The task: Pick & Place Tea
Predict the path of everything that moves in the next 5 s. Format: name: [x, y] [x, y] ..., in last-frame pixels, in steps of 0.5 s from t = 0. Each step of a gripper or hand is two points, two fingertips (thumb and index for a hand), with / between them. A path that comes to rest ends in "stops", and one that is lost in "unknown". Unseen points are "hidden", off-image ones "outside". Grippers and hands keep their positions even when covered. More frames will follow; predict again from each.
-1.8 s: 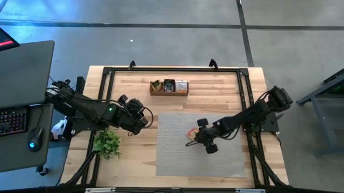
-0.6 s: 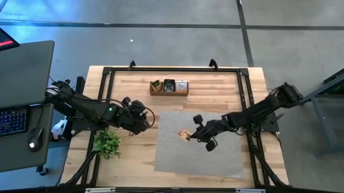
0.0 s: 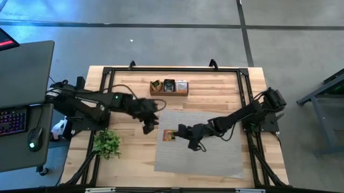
orange tea packet: [169, 135] [164, 133] [163, 133] [163, 133] [163, 131] [163, 130] [163, 128] [158, 123] [151, 117] [152, 112] [154, 109]
robot's left gripper: [158, 120]/[159, 124] [159, 123]/[160, 127] [161, 124]/[162, 128] [161, 124]/[162, 128] [162, 122]/[163, 126] [162, 124]/[163, 128] [162, 126]/[162, 126] [156, 122]/[156, 122] [150, 115]/[150, 115] [151, 112]/[151, 112] [154, 109]/[154, 109]
robot's right gripper: [175, 136]/[175, 136] [166, 131]/[166, 131] [167, 134]/[167, 134] [167, 131]/[167, 131] [168, 133]/[168, 133] [167, 126]/[167, 126] [167, 126]/[166, 126] [168, 123]/[167, 120] [158, 110]/[159, 106] stops

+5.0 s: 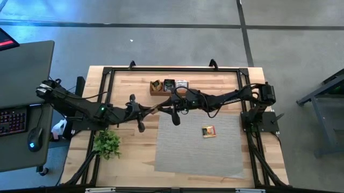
orange tea packet: [154, 109] [154, 107] [152, 105] [159, 88] [157, 85] stops
robot's left gripper: [154, 109]/[154, 109] [153, 106]/[153, 107] [150, 103]/[152, 107] [147, 103]/[150, 108] [147, 100]/[150, 105] [145, 99]/[148, 104] [145, 99]/[148, 104] [145, 100]/[148, 105] stops
robot's right gripper: [158, 110]/[158, 106] [158, 106]/[158, 106] [158, 105]/[158, 105] [164, 92]/[164, 92] [159, 84]/[159, 84] [160, 82]/[160, 82] [160, 83]/[160, 82] [162, 80]/[162, 75] [190, 118]/[189, 113] [214, 126]/[213, 122] [205, 131]/[203, 128]

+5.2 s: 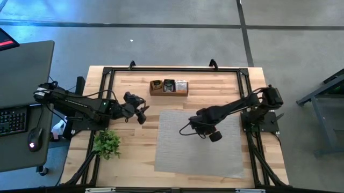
orange tea packet: hidden [208, 131] [202, 130] [168, 102] [155, 88] stops
robot's left gripper: [146, 102]/[149, 106] [146, 101]/[149, 105] [146, 101]/[149, 105] [145, 100]/[149, 105] [146, 101]/[149, 105] [145, 101]/[149, 105] [145, 101]/[148, 105] [126, 92]/[129, 97] [130, 96]/[132, 102] [133, 104]/[134, 110] [136, 106]/[136, 112]
robot's right gripper: [208, 130]/[206, 126] [207, 129]/[206, 127] [200, 129]/[200, 129] [165, 94]/[165, 94] [158, 82]/[158, 82] [158, 82]/[159, 81] [154, 85]/[156, 82] [188, 89]/[189, 85] [213, 102]/[213, 99] [219, 105]/[219, 101] [218, 107]/[218, 104]

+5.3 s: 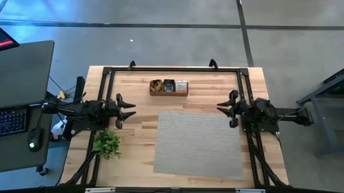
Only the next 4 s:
gloved hand: outside outside outside outside outside outside [8, 148]/[15, 140] [25, 137]/[35, 129] [27, 137]/[38, 128]

